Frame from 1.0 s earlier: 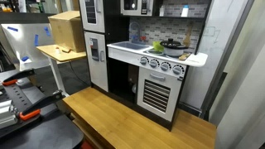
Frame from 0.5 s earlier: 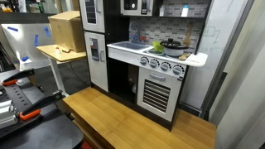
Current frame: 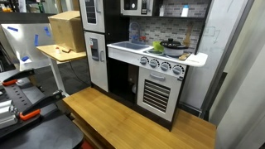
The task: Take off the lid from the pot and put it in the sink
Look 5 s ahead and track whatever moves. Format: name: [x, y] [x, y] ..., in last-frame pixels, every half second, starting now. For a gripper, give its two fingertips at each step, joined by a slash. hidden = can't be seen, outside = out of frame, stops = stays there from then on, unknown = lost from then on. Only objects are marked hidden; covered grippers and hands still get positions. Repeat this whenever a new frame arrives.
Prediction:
black two-finger gripper: outside outside outside outside outside outside [134, 0]/[149, 3] [143, 14]/[160, 18] [157, 20]/[174, 22] [159, 26]/[175, 28] [156, 29]/[172, 32]

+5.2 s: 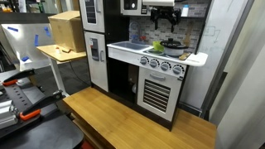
black pot lid: [171, 43] [171, 43] [171, 43] [170, 43] [170, 43] [171, 42] [172, 40] [165, 38] [152, 37] [141, 40] [135, 45]
black two-finger gripper: [156, 29]/[172, 32] [156, 31]/[172, 33] [158, 34]/[174, 36] [161, 37]/[175, 39] [165, 39]/[176, 40] [169, 39]/[174, 40] [171, 37]/[175, 37] [163, 35]/[168, 35] [150, 34]/[154, 34] [140, 37]/[144, 38] [133, 42]/[138, 43]

